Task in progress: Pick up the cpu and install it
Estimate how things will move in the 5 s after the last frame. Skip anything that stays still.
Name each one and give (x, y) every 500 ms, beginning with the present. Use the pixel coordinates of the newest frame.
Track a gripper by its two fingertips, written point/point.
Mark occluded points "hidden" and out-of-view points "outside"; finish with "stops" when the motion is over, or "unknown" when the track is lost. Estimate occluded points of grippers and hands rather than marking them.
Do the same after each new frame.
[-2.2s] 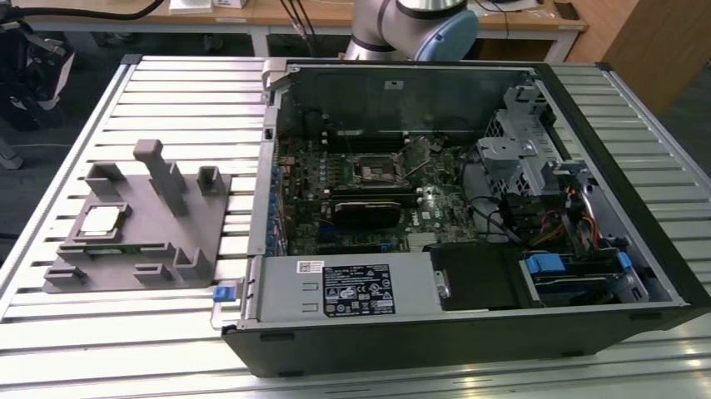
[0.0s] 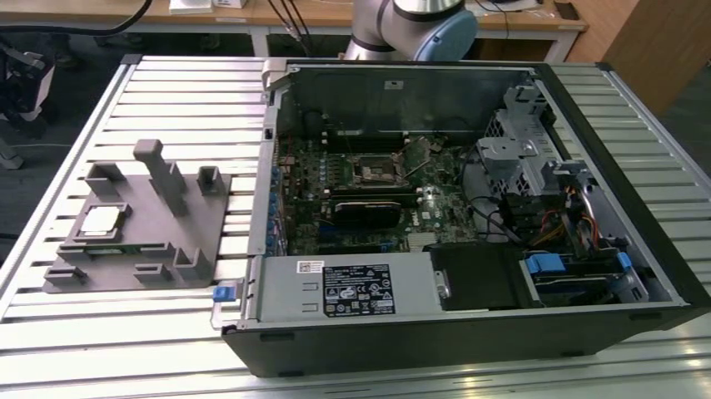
gripper: (54, 149)/(53, 149) (54, 152)/(54, 152) (56, 155)/(55, 155) (57, 159)/(56, 159) (58, 162)/(58, 162) (60, 165)/(60, 165) (63, 169)/(62, 169) (64, 172)/(64, 172) (65, 174)/(65, 174) (67, 176)/(66, 176) (70, 180)/(68, 180)

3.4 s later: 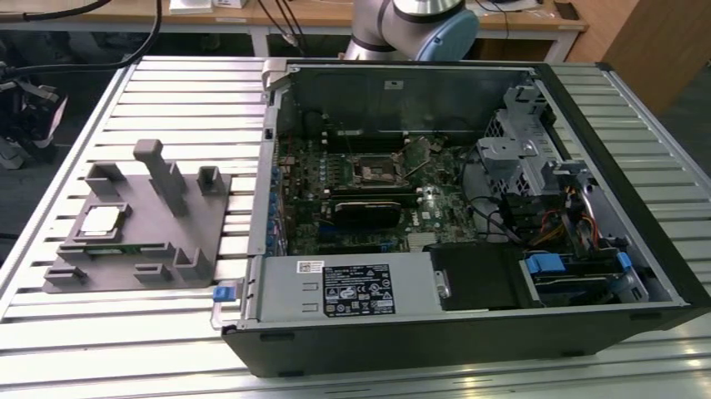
gripper: (64, 172)/(64, 172) (65, 174)/(65, 174) (66, 176)/(66, 176) (69, 179)/(68, 179) (78, 184)/(63, 184) (88, 187)/(56, 187) (95, 189)/(52, 189) (96, 191)/(52, 191) (97, 191)/(53, 192) (99, 193)/(55, 194) (100, 194)/(56, 196)

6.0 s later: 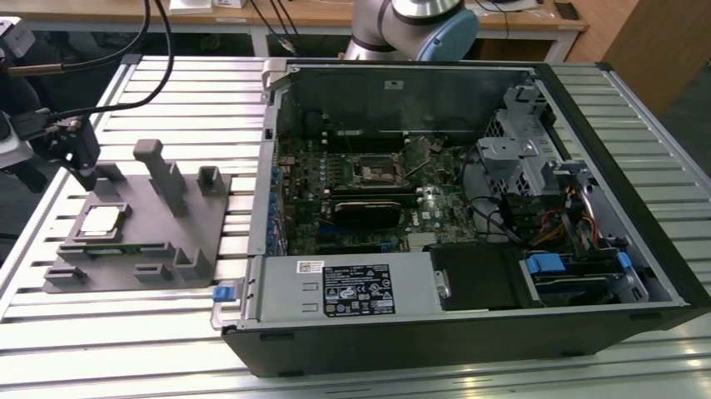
gripper: (102, 196)/(58, 198) (103, 197)/(59, 199) (104, 198)/(61, 201) (105, 200)/(62, 203) (107, 202)/(64, 204) (108, 203)/(65, 206) (111, 207)/(69, 209) (114, 210)/(73, 212) (117, 213)/(76, 215) (119, 215)/(79, 217) (121, 217)/(81, 219)

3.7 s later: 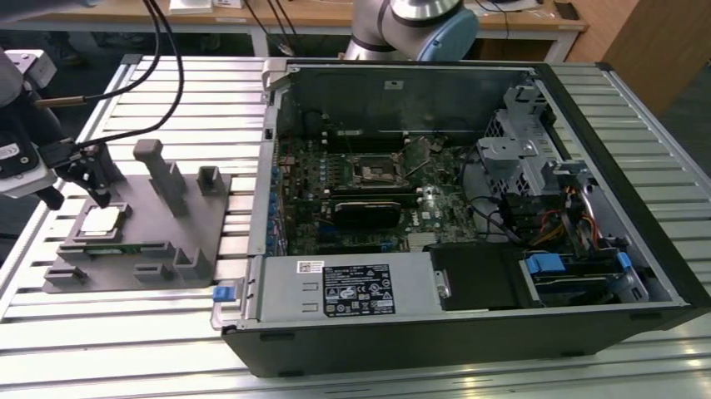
gripper: (115, 211)/(74, 213) (118, 214)/(77, 216) (120, 216)/(80, 218) (122, 218)/(83, 220) (123, 220)/(84, 222) (124, 222)/(85, 224) (125, 223)/(86, 225) (126, 224)/(88, 227) stops

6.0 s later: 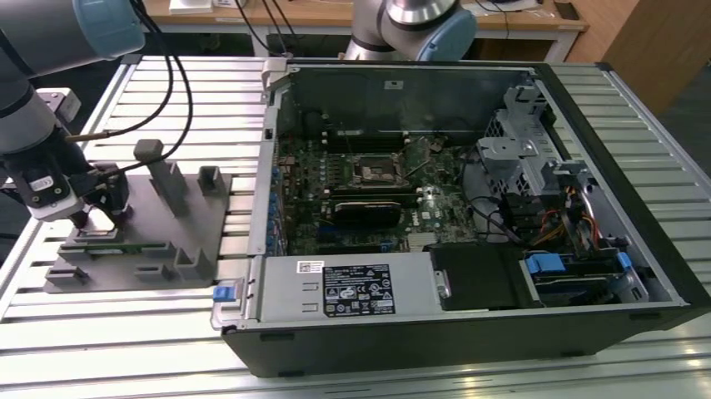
silver square CPU: (101, 219) (99, 217) (97, 215) (94, 213) (93, 211) (91, 209) (90, 208) stops
gripper: (128, 228)/(98, 229) (126, 226)/(96, 227) (125, 224)/(94, 226) (123, 222)/(92, 224) (122, 220)/(91, 222) (122, 219)/(90, 220) (120, 217)/(89, 219) stops

